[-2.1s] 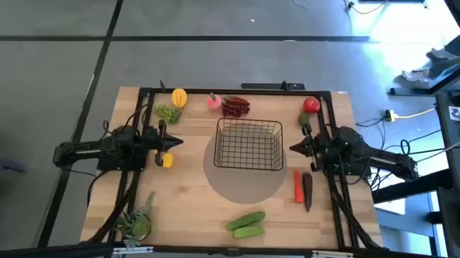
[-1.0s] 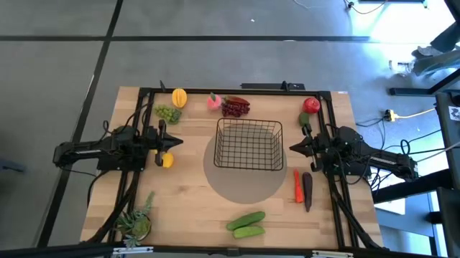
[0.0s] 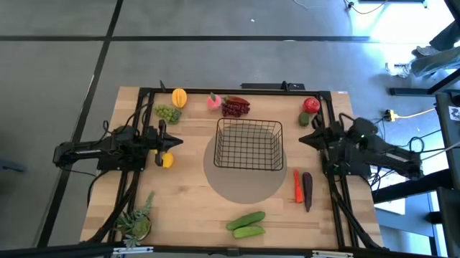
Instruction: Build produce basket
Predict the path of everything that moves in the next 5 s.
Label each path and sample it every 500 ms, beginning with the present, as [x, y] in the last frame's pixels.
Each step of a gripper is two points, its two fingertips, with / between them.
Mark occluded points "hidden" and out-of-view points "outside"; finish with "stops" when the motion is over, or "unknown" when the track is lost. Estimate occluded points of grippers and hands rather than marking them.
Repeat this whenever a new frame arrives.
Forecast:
robot's left gripper: [183, 142]/[183, 142] [183, 142]/[183, 142] [183, 142]/[183, 142] [182, 135]/[182, 135] [180, 126]/[180, 126] [188, 123]/[188, 123] stops
robot's right gripper: [299, 139]/[299, 139] [296, 125]/[296, 125] [286, 125]/[288, 124] [289, 114]/[293, 113] [305, 111]/[309, 111] [310, 110]/[315, 110] [310, 106]/[314, 106] [310, 102]/[314, 102] stops

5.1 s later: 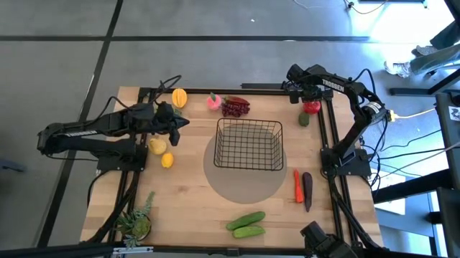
robot's right gripper: [311, 101]/[315, 100] [312, 101]/[315, 101] [312, 102]/[314, 102] [313, 100]/[316, 100] [312, 102]/[314, 101] [312, 101]/[313, 101] [312, 101]/[312, 101] [307, 104]/[307, 104] [307, 105]/[307, 105] [308, 103]/[308, 103] [307, 101]/[312, 99]

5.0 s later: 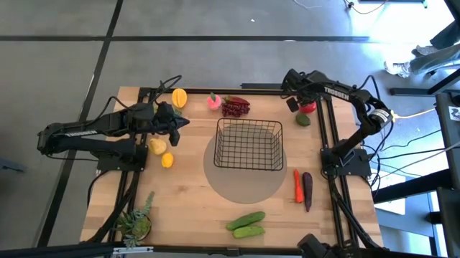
robot's right gripper: [307, 101]/[312, 99] [307, 100]/[311, 99] [307, 101]/[311, 100] [308, 101]/[312, 100] [309, 100]/[310, 100] [308, 106]/[308, 106] [310, 108]/[310, 108] [310, 106]/[311, 105] [307, 97]/[312, 96] stops

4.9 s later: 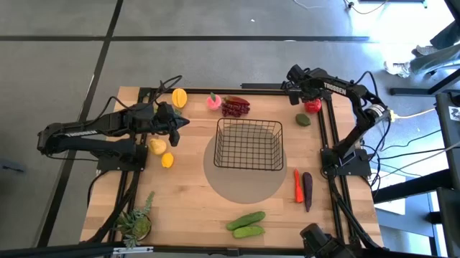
red pomegranate: [313, 105] [313, 105] [313, 105] [313, 105] [313, 105] [313, 106] [298, 108] [271, 118] [260, 132] [259, 138] [262, 140]
robot's left gripper: [190, 121]/[190, 121] [190, 121]/[190, 121] [190, 121]/[190, 121] [190, 121]/[190, 121] [190, 121]/[190, 121] [190, 121]/[190, 121] [190, 121]/[190, 121] [192, 125]/[192, 126] [196, 123]/[196, 123] stops
robot's right gripper: [310, 99]/[314, 97] [310, 99]/[313, 98] [311, 99]/[313, 99] [312, 101]/[313, 100] [312, 100]/[312, 100] [312, 101]/[312, 101] [301, 95]/[301, 95] [269, 112]/[269, 112] [260, 131]/[260, 131] [259, 135]/[259, 135] [261, 137]/[261, 137]

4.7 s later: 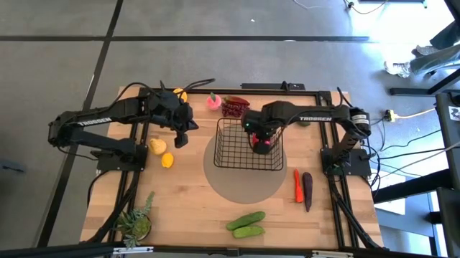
robot's left gripper: [199, 127]/[199, 127] [199, 126]/[199, 126] [199, 125]/[199, 125] [199, 125]/[199, 125] [199, 124]/[199, 124] [199, 124]/[199, 124] [197, 126]/[197, 126] [185, 128]/[185, 128] [175, 111]/[175, 111] [179, 105]/[179, 105] [181, 104]/[181, 104]
robot's right gripper: [260, 136]/[260, 136] [261, 139]/[261, 139] [261, 139]/[261, 139] [262, 139]/[262, 139] [261, 139]/[262, 138] [265, 140]/[265, 136] [258, 133]/[259, 130] [246, 118]/[246, 114] [249, 106]/[250, 102] [261, 95]/[261, 91] [260, 99]/[259, 96]

